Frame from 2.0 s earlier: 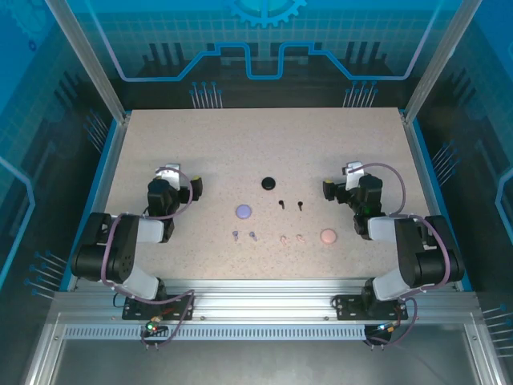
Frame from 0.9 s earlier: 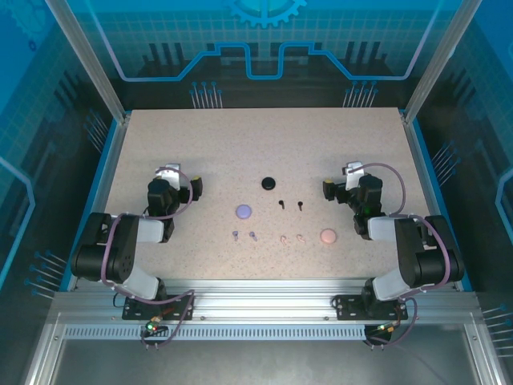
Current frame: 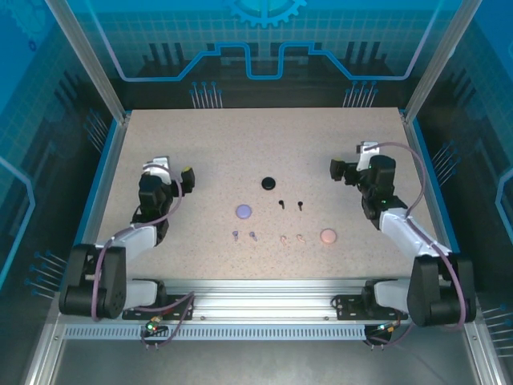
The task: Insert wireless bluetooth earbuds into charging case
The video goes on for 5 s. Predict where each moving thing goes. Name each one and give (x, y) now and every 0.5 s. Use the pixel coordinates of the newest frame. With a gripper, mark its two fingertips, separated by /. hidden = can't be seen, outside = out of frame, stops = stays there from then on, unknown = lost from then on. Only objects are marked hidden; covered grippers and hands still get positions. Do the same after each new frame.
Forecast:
purple charging case: (244, 211) (244, 211) (244, 211) (244, 211) (244, 211) (244, 211) (244, 211) (243, 211) (243, 195) (243, 175) (239, 172)
robot's left gripper: (157, 170)/(185, 168) (159, 164)/(187, 156) (179, 179)/(203, 169) (173, 188)/(195, 172) (162, 198)/(181, 178) (165, 198)/(183, 178) (167, 198)/(185, 178) (169, 197)/(186, 177) (179, 198)/(195, 180) (199, 183)/(211, 173) (220, 180)/(228, 176)
robot's right gripper: (340, 159)/(368, 161) (310, 157)/(335, 160) (276, 192)/(303, 193) (239, 199)/(265, 200) (233, 205)/(254, 207) (235, 206)/(254, 208) (236, 209)/(253, 210) (238, 208)/(251, 210) (242, 193)/(254, 196) (241, 164)/(250, 173) (238, 162)/(245, 172)

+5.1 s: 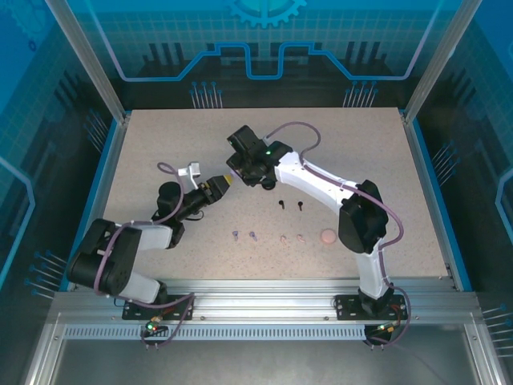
purple charging case: (238, 172) (237, 174) (237, 174) (238, 173) (237, 167) (236, 162) (239, 170) (241, 172) (241, 170) (243, 166) (244, 165)
robot's left gripper: (223, 180)/(231, 177) (229, 176)/(235, 173) (232, 173)/(236, 171) (235, 173)/(237, 172) (235, 169)/(237, 169) (230, 156)/(232, 157) (237, 173)/(239, 173) (239, 173)/(241, 174) (238, 172)/(241, 172) (241, 166)/(243, 167) (243, 163)/(244, 165)
robot's right gripper: (236, 162)/(244, 172) (235, 165)/(243, 175) (234, 164)/(242, 174) (235, 165)/(243, 175) (238, 146)/(256, 166) (268, 161)/(292, 166) (257, 159)/(273, 154) (246, 167)/(259, 162) (250, 165)/(260, 162) (259, 165)/(269, 162) (257, 168)/(265, 166)

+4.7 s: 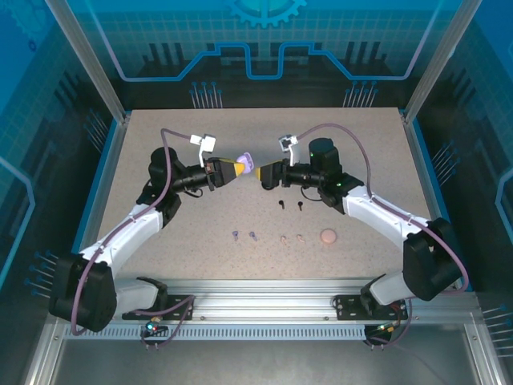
purple charging case: (244, 164) (244, 166) (244, 165) (243, 164) (243, 159) (247, 152) (251, 145) (249, 144) stops
robot's left gripper: (242, 163)/(244, 165) (243, 165)/(244, 166) (243, 165)/(244, 166) (242, 163)/(244, 165) (241, 161)/(244, 163) (228, 138)/(237, 142) (233, 135)/(243, 141) (239, 141)/(247, 146) (242, 145)/(247, 149) (243, 147)/(248, 150) (245, 149)/(248, 151)
robot's right gripper: (257, 168)/(265, 167) (261, 163)/(268, 161) (255, 163)/(261, 162) (250, 161)/(255, 160) (250, 159)/(250, 159) (263, 147)/(263, 147) (259, 143)/(259, 143) (257, 138)/(257, 138) (255, 139)/(255, 139) stops

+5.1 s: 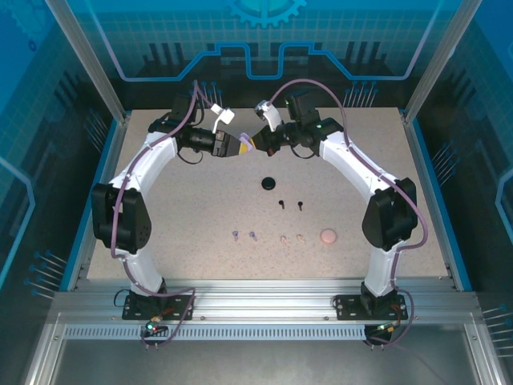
purple charging case: (246, 144) (241, 143) (222, 143) (201, 151) (185, 150) (183, 152) (182, 154) (182, 154) (182, 154) (184, 154) (187, 152)
robot's left gripper: (245, 149)/(247, 151) (244, 150)/(245, 151) (223, 144)/(225, 145) (202, 155)/(205, 156) (184, 154)/(189, 154) (183, 157)/(187, 156) (183, 158)/(187, 158) (183, 158)/(187, 158) (183, 158)/(187, 158) (184, 158)/(188, 158) (188, 155)/(192, 155)
robot's right gripper: (252, 140)/(252, 140) (253, 140)/(262, 134) (252, 168)/(266, 161) (236, 212)/(253, 208) (229, 224)/(244, 221) (230, 228)/(243, 226) (231, 230)/(241, 229) (231, 230)/(239, 229) (232, 230)/(240, 230) (234, 230)/(239, 229) (235, 216)/(240, 216)

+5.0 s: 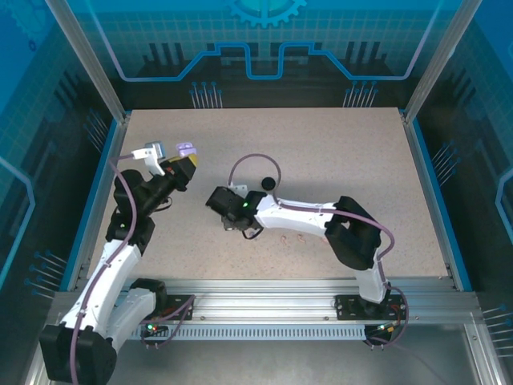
purple charging case: (187, 152) (201, 152) (222, 155) (237, 152) (249, 148) (252, 144) stops
robot's left gripper: (188, 155)/(192, 155) (202, 154)/(206, 155) (224, 156)/(227, 159) (239, 159)/(242, 163) (252, 146)/(256, 151) (255, 143)/(259, 148) stops
robot's right gripper: (235, 215)/(240, 215) (255, 178)/(259, 178) (267, 157)/(271, 157) (261, 146)/(266, 146) (257, 136)/(262, 135) (260, 130)/(265, 129) (258, 131)/(261, 130) (260, 135)/(263, 135) (260, 134)/(263, 134) (260, 131)/(262, 131) (261, 130)/(263, 130)

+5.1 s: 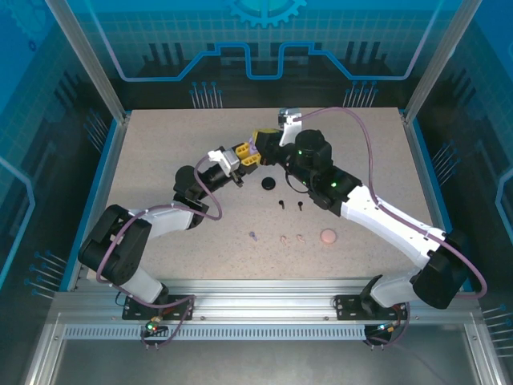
robot's right gripper: (260, 130)/(262, 130) (263, 133)/(264, 133) (262, 135)/(263, 135) (261, 136)/(262, 136) (257, 136)/(257, 136) (260, 138)/(260, 138) (263, 139)/(264, 139) (261, 137)/(261, 137) (260, 144)/(260, 144) (249, 148)/(262, 141) (277, 137)/(294, 134)

